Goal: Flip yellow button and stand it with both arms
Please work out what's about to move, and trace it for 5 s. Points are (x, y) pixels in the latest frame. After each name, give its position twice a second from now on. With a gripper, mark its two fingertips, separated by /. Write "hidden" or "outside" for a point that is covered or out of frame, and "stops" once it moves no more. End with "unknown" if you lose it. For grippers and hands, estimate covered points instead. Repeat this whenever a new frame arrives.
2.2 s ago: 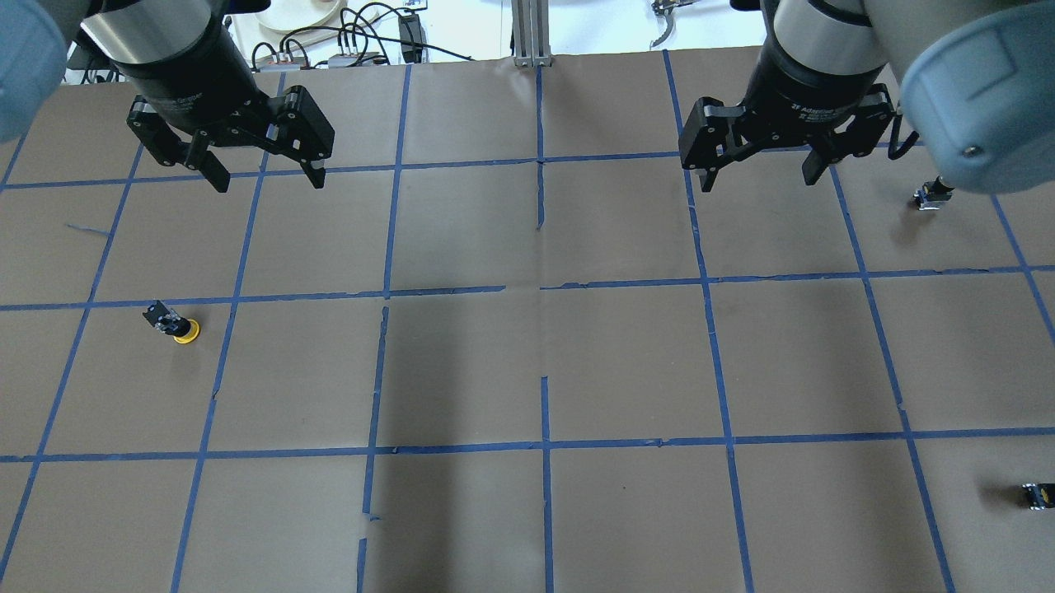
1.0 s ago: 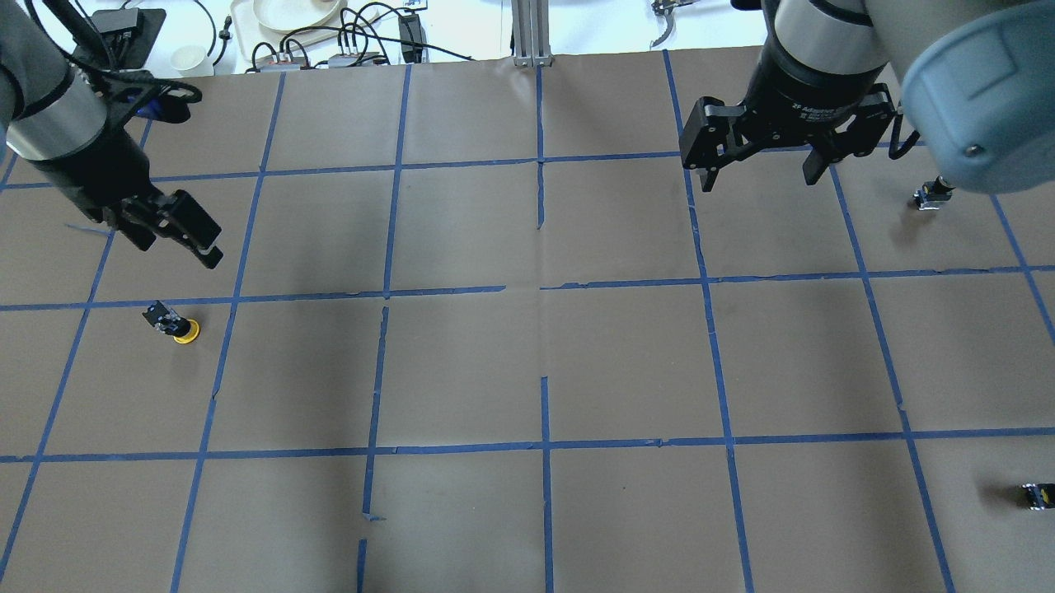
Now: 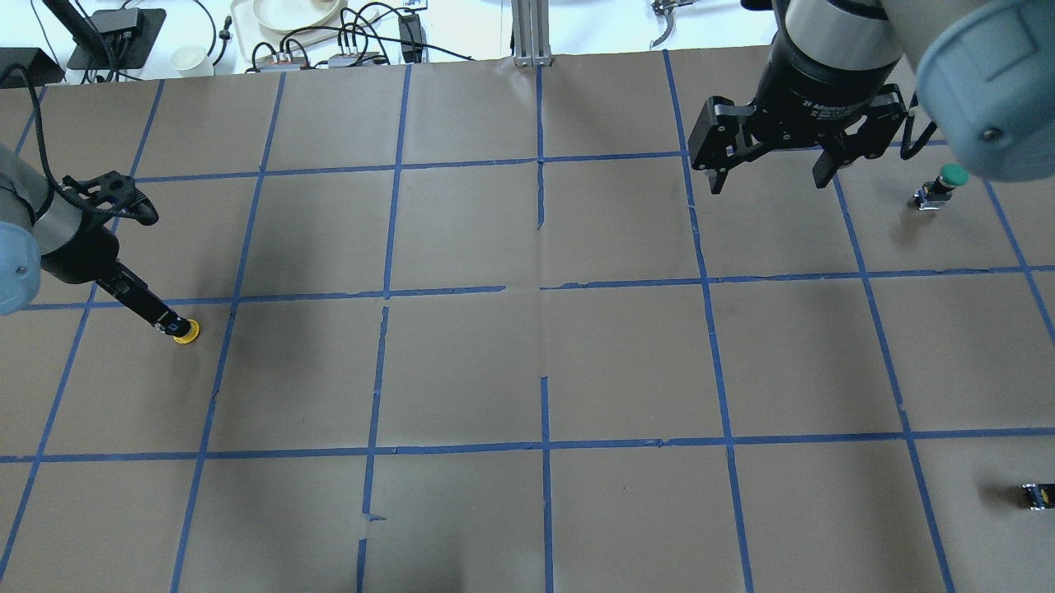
yellow push button: (173, 323) (173, 323) (173, 323) (173, 322) (191, 307) (279, 265) (387, 223) (475, 189) (543, 160) (570, 144) (574, 143)
robot's left gripper: (132, 287)/(169, 319) (131, 290)/(164, 323) (144, 298)/(174, 329) (159, 313)/(172, 328) (167, 299)/(180, 313) (256, 261)/(268, 263) (384, 223)/(396, 212) (474, 194)/(479, 172) (534, 174)/(536, 146) (558, 160)/(558, 129) (563, 158)/(563, 127)
robot's right gripper: (719, 185)/(816, 180) (722, 187)/(819, 182) (723, 187)/(820, 183) (723, 187)/(820, 182) (724, 186)/(821, 183) (741, 187)/(839, 189) (815, 170)/(905, 204) (872, 193)/(951, 257) (795, 121)/(836, 217) (677, 101)/(702, 190) (610, 112)/(633, 196)

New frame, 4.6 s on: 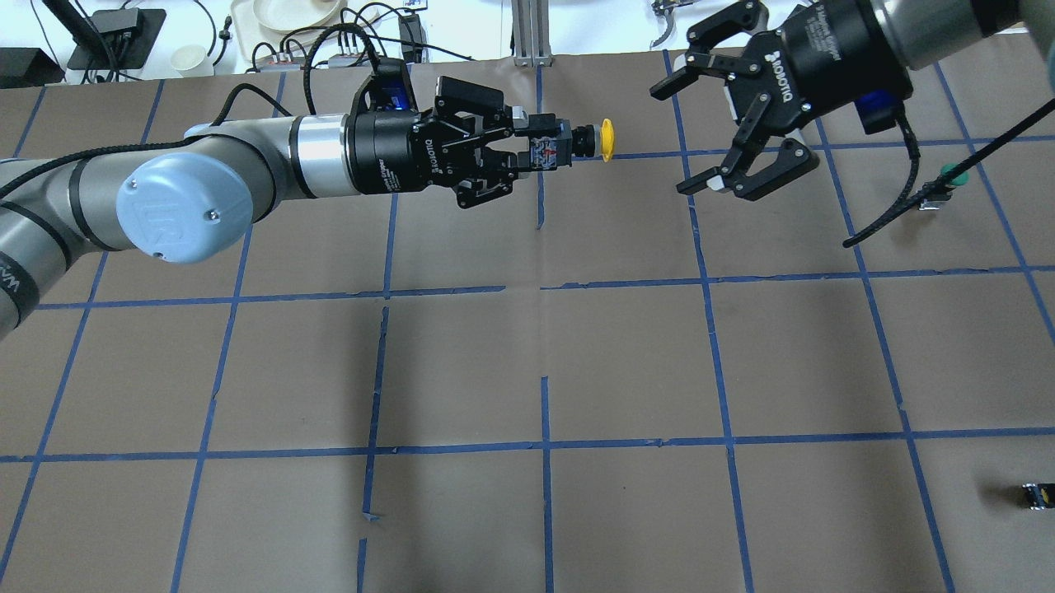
yellow push button: (572, 143) (574, 143) (575, 143) (576, 143) (581, 143) (597, 141) (638, 151) (726, 187) (843, 231) (953, 252) (970, 275)
robot's left gripper: (560, 158)/(560, 127) (563, 158)/(563, 127) (563, 159)/(564, 128) (564, 159)/(564, 127) (564, 161)/(564, 127) (555, 174)/(558, 113) (524, 211)/(543, 161) (469, 239)/(504, 209) (400, 239)/(445, 226) (352, 213)/(409, 212) (329, 195)/(394, 200)
robot's right gripper: (655, 102)/(679, 190) (605, 111)/(628, 194) (593, 117)/(613, 187) (593, 134)/(602, 170) (599, 134)/(609, 170) (614, 128)/(625, 164) (667, 138)/(688, 170) (749, 187)/(783, 202) (849, 207)/(886, 207) (952, 233)/(984, 224) (983, 260)/(1010, 247)

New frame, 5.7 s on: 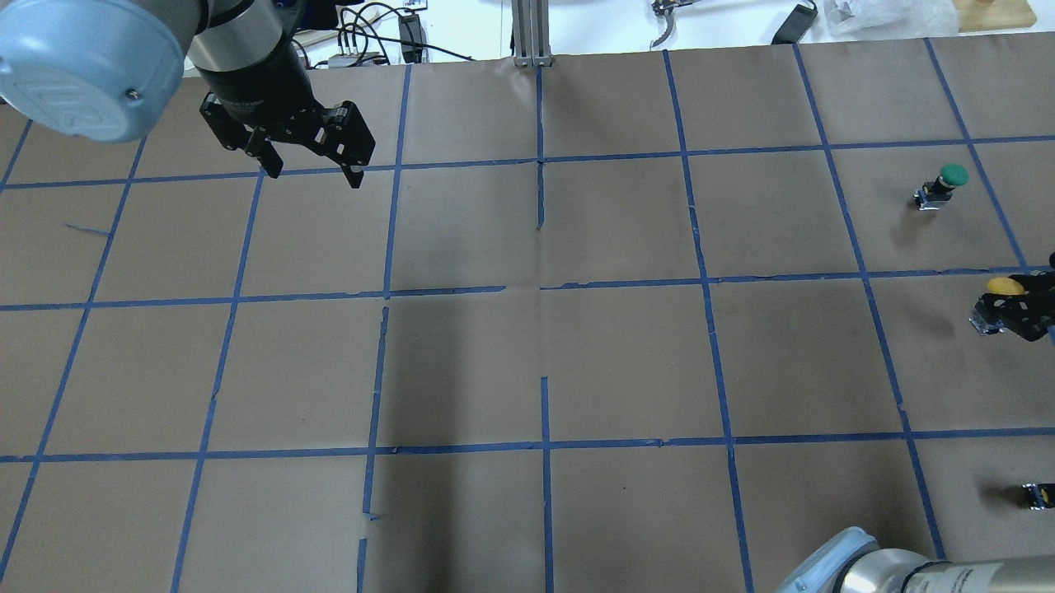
robot's left gripper: (275, 173)/(351, 182) (268, 172)/(347, 176) (261, 170)/(340, 173) (260, 170)/(339, 172) (260, 170)/(339, 173) (258, 169)/(337, 171) (244, 168)/(324, 168) stops
robot's right gripper: (1010, 301)/(1035, 284) (995, 309)/(1019, 292) (988, 315)/(1011, 299) (1002, 310)/(1027, 296) (998, 316)/(1034, 296) (1004, 318)/(1043, 300) (1031, 284)/outside (1043, 207)/outside (978, 165)/(1040, 164) (834, 184)/(902, 180) (740, 205)/(810, 202)

